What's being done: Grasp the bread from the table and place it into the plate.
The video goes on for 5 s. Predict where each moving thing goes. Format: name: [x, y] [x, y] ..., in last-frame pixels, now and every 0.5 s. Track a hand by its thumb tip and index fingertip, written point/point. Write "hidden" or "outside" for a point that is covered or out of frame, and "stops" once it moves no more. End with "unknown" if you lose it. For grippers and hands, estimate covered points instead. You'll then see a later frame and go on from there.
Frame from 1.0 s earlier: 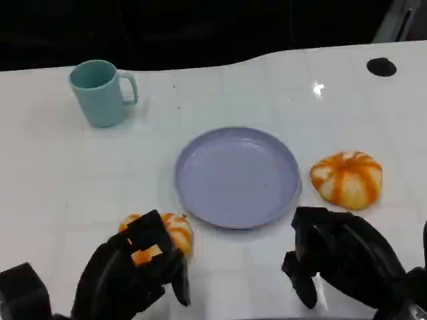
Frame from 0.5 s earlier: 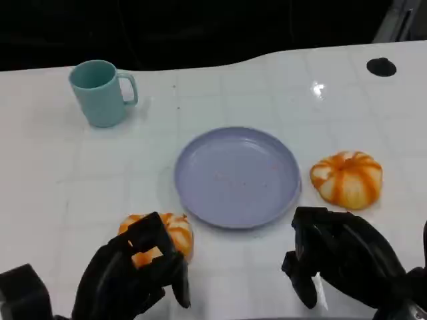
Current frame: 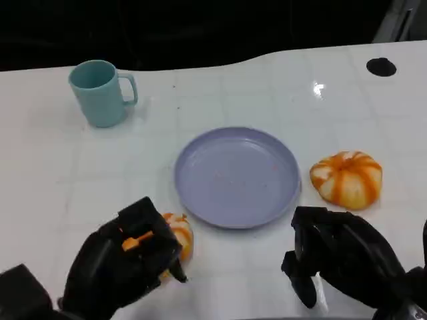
orange-striped bread bun: [154, 243] [154, 243] [154, 243] [154, 243] [152, 242] [140, 236] [136, 212] [167, 176] [199, 149] [221, 151] [211, 180]
left robot hand: [184, 281]/[179, 248] [177, 267]/[185, 190] [168, 270]/[180, 202] [159, 273]/[174, 213] [150, 273]/[167, 220] [141, 261]/[151, 218] [137, 237]/[146, 194] [165, 202]/[176, 158] [198, 175]/[208, 131] [215, 177]/[230, 132] [215, 187]/[237, 131]
right robot hand: [312, 307]/[300, 263] [310, 308]/[298, 263] [310, 310]/[299, 265] [311, 311]/[299, 266] [311, 312]/[300, 267] [311, 313]/[300, 267] [312, 312]/[300, 266] [311, 314]/[300, 269] [312, 317]/[300, 271] stops

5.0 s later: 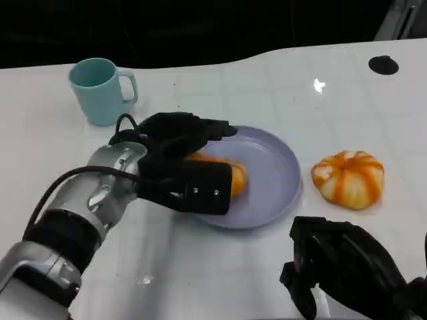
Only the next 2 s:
left robot hand: [215, 187]/[237, 131] [219, 186]/[238, 125] [218, 205]/[227, 145] [206, 254]/[204, 199] [195, 304]/[182, 252]

